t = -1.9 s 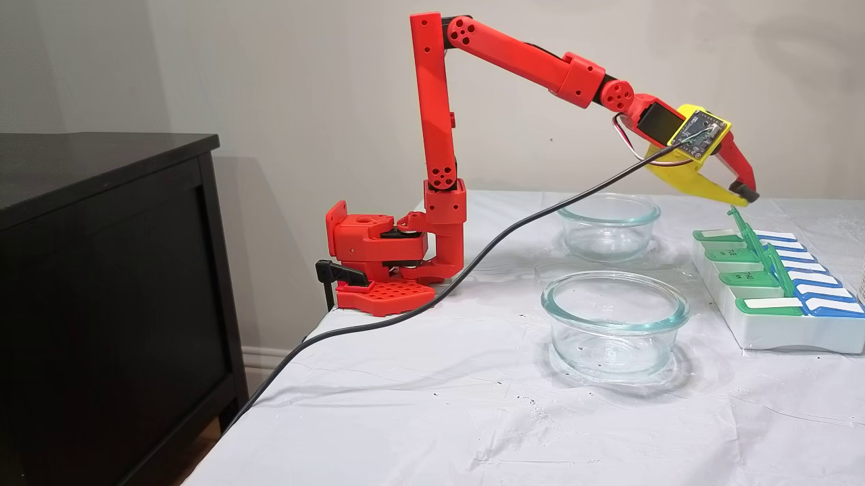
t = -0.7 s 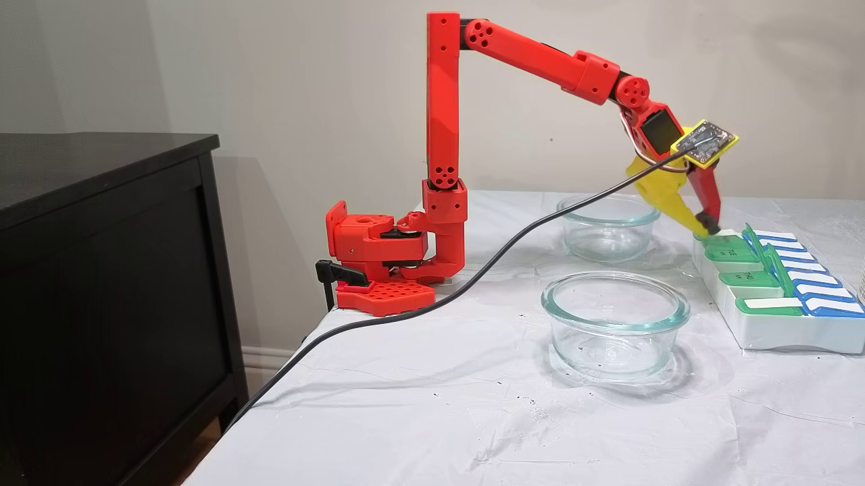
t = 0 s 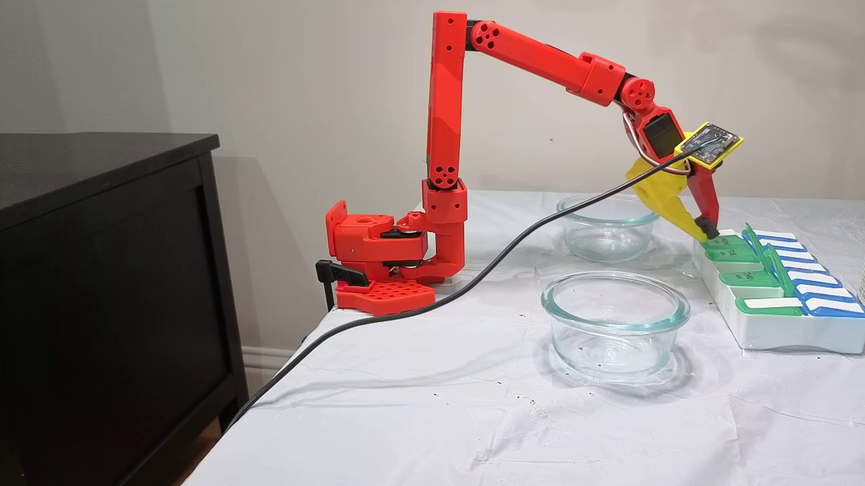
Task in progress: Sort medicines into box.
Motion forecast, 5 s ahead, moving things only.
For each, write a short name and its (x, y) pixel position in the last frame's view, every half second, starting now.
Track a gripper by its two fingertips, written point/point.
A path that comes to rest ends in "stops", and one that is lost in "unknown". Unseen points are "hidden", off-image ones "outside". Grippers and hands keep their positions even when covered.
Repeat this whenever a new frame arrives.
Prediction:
green pill box lid: (755, 246) (755, 246) (755, 246) (754, 247) (751, 251) (743, 260) (739, 264) stops
green pill box lid: (778, 269) (778, 269) (778, 269) (778, 269) (778, 269) (778, 269) (778, 269) (778, 269) (778, 269) (771, 274) (764, 279)
red and yellow gripper: (704, 240)/(715, 236) (680, 259)/(691, 255) (712, 255)/(722, 250) (743, 250)/(754, 245) (755, 250)/(766, 245) (737, 258)/(748, 253) (729, 262)/(740, 258) (729, 263)/(739, 259) (780, 219)/(789, 212) (767, 239)/(777, 234) (754, 260)/(765, 255)

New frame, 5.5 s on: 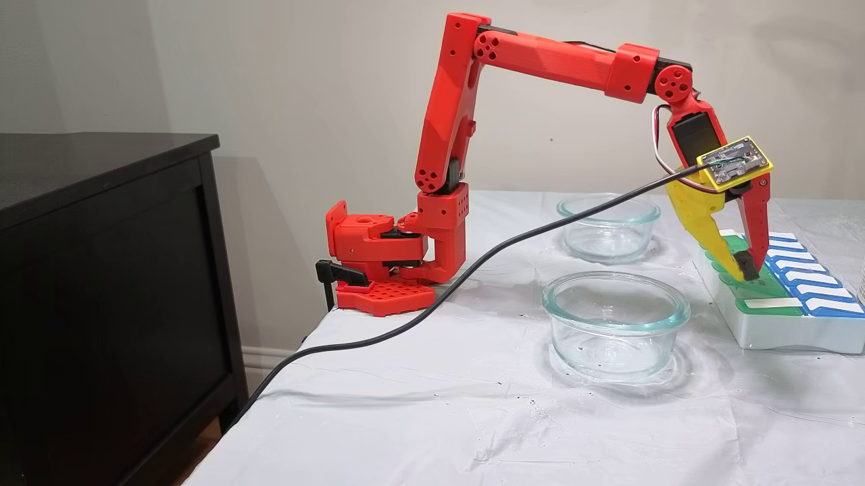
red and yellow gripper: (741, 281)/(753, 277) (728, 287)/(740, 284) (727, 293)/(738, 290) (716, 290)/(729, 288) (673, 230)/(684, 225) (595, 250)/(606, 245) (527, 284)/(540, 280) (527, 286)/(544, 283) (526, 286)/(537, 283) stops

